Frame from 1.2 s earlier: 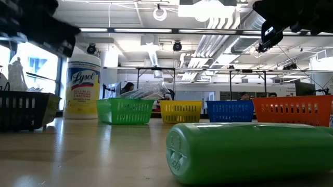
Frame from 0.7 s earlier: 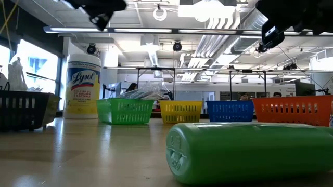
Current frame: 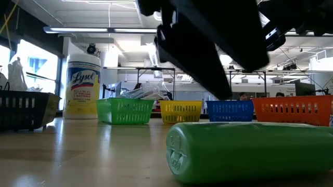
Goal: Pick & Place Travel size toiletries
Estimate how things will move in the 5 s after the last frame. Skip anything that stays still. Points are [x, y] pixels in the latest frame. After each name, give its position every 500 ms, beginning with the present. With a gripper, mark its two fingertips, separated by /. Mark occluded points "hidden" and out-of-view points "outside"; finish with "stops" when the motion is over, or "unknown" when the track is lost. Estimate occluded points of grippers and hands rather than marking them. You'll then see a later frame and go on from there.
green travel bottle: [263, 152] [264, 149] [264, 139] [234, 1] [159, 3] [115, 10] [115, 23] [139, 35] [170, 64] [180, 87] [178, 98]
robot's left gripper: [225, 82]/[249, 53] [221, 142]/[265, 152] [237, 145]/[248, 150] [239, 16]/[245, 8] outside [107, 29]/[108, 23] [109, 34]/[109, 28] [142, 28]/[145, 22] [168, 74]/[174, 71] [176, 101]/[183, 98] [175, 104]/[187, 100]
robot's right gripper: [258, 5]/[258, 5] [258, 7]/[258, 7] [258, 8]/[258, 9] [264, 4]/[264, 4] [264, 1]/[264, 1] [263, 2]/[263, 3] [262, 5]/[262, 6] [258, 11]/[257, 12] stops

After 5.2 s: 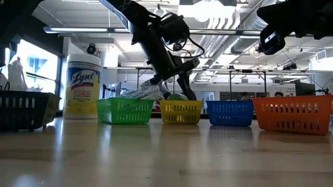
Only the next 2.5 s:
robot's left gripper: [174, 104]/[188, 99] [169, 101]/[184, 97] [173, 43]/[182, 36] outside [90, 9]/[90, 9] [79, 36]/[79, 36]
robot's right gripper: [258, 11]/[258, 11] [258, 12]/[258, 12] [258, 12]/[258, 12] [257, 10]/[257, 11] [248, 12]/[248, 13] [233, 26]/[233, 26]

